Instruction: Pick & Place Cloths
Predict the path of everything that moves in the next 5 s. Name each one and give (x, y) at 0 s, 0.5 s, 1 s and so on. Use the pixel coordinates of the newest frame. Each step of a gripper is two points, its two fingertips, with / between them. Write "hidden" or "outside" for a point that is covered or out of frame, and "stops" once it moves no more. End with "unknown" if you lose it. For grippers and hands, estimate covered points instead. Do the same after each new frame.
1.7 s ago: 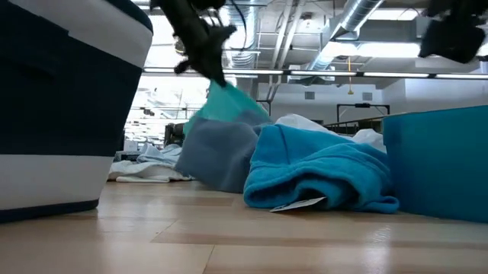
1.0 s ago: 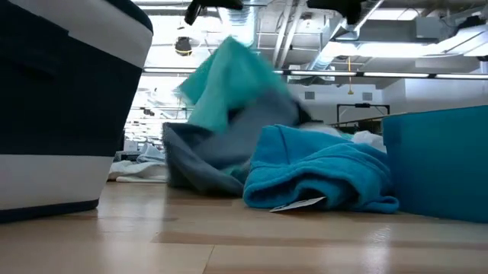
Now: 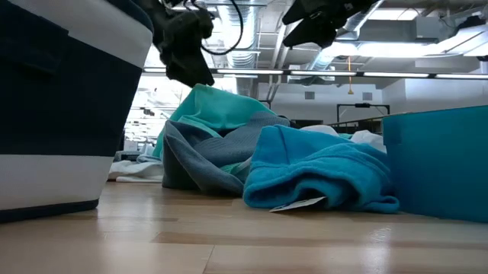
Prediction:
teal shorts with white lining: (248, 137) (250, 141) (251, 146) (252, 111) (239, 81) (232, 94) (230, 102) (231, 101) (233, 97) (235, 91) (233, 90)
grey sock: (217, 155) (216, 155) (215, 156) (200, 105) (178, 52) (185, 57) (195, 65) (203, 65) (217, 100) (230, 157) (225, 164)
black sock: (276, 132) hidden hidden (248, 42) (268, 42) (283, 65) (288, 76) stops
robot's left gripper: (212, 90)/(216, 83) (206, 136)/(212, 133) (209, 150)/(209, 150) (223, 38)/(223, 38) outside outside outside outside outside outside outside
robot's right gripper: (282, 25)/(283, 45) (283, 24)/(285, 45) (284, 23)/(286, 46) (275, 9)/(278, 33) outside/(271, 8) outside (267, 18)/(275, 34) (271, 22)/(271, 23) (318, 65)/(318, 65) (331, 58)/(327, 65) (281, 34)/(284, 41)

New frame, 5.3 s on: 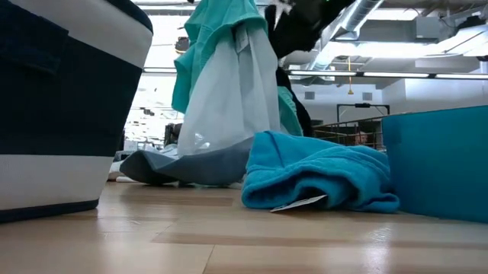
teal shorts with white lining: (231, 89) (231, 89) (231, 87) (231, 87) (229, 84) (217, 72) (206, 59) (194, 49) (181, 49) (190, 36) (254, 38)
grey sock: (225, 164) (225, 164) (225, 167) (225, 167) (225, 168) (225, 170) (225, 172) stops
black sock: (287, 76) (288, 76) (291, 75) (292, 72) (292, 77) (295, 109) (297, 141) (299, 167) stops
robot's right gripper: (266, 57)/(270, 60) (289, 41)/(289, 41) (296, 32)/(295, 32) (277, 46)/(272, 44) (292, 28)/(291, 28) (311, 52)/(310, 53) (290, 33)/(287, 43) outside outside/(219, 9) outside outside

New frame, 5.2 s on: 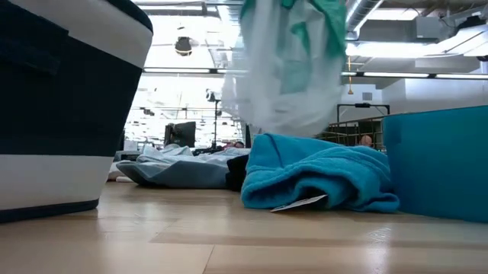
teal shorts with white lining: (290, 46) (326, 42) (337, 60) (343, 79) (349, 96) (352, 104) (353, 107) (351, 104) (360, 109) (368, 124) (364, 138)
robot's left gripper: outside outside outside (318, 1)/(318, 1) (323, 40)/(323, 40) (316, 72)/(321, 64) (316, 72)/(323, 62) (327, 54)/(331, 42) (316, 6)/outside outside outside
robot's right gripper: outside outside (360, 3)/(360, 3) (367, 69)/(367, 69) (391, 111)/(391, 111) (377, 111)/(389, 111) (328, 77)/(341, 85) (316, 81)/(318, 83) (378, 77)/(379, 77) (369, 124)/(369, 124) (366, 165)/(366, 165)

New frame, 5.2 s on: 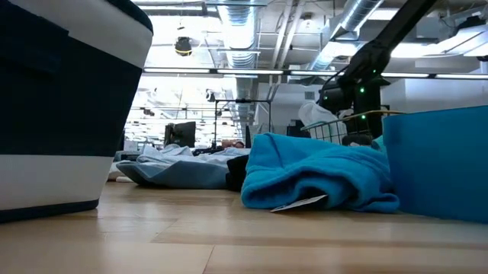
teal shorts with white lining: (362, 143) (359, 141) (362, 141) (362, 141) (362, 142) (362, 142) (364, 142) (367, 143) (371, 148) (375, 153) (377, 155)
robot's right gripper: (369, 174)/(369, 173) (356, 151)/(358, 150) (348, 107)/(353, 110) (299, 101)/(305, 104) (305, 106)/(305, 106) (291, 85)/(292, 87) (301, 138)/(303, 125) (309, 104)/(309, 104) (356, 132)/(356, 132) (371, 177)/(371, 177) (360, 138)/(363, 137)

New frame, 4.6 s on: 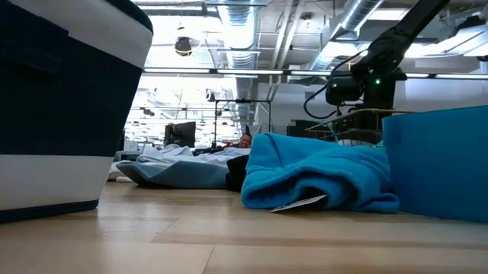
robot's left gripper: outside outside outside outside outside outside outside outside (230, 11)/outside (242, 77)/(247, 67) (262, 110)/(270, 102)
robot's right gripper: (371, 175)/(371, 175) (360, 131)/(363, 130) (320, 104)/(322, 104) (319, 121)/(319, 120) (333, 113)/(333, 113) (368, 178)/(368, 178) (358, 154)/(360, 152) (352, 107)/(358, 108) (345, 44)/(351, 52) (345, 34)/(349, 46) (348, 27)/(351, 42)

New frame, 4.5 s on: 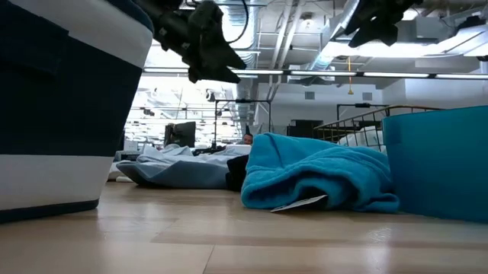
black sock: (299, 167) (299, 167) (299, 167) (299, 167) (298, 167) (298, 166) (302, 169) (307, 176) stops
blue fleece cloth with tag: (318, 174) (318, 174) (318, 174) (317, 172) (314, 155) (295, 108) (265, 75) (268, 76) (314, 77) (366, 78) (375, 96)
robot's left gripper: (242, 77)/(247, 67) (262, 110)/(270, 102) (290, 122)/(298, 111) (281, 160)/(288, 154) (281, 144)/(282, 144) (278, 2)/(278, 2) outside outside outside outside outside
robot's right gripper: (345, 34)/(349, 46) (348, 27)/(351, 42) (363, 12)/(361, 33) (367, 6)/(364, 28) (365, 7)/(363, 28) outside/(331, 0) outside/(259, 15) (244, 27)/(244, 30) (293, 43)/(293, 43) (350, 62)/(350, 62) (353, 92)/(353, 92)

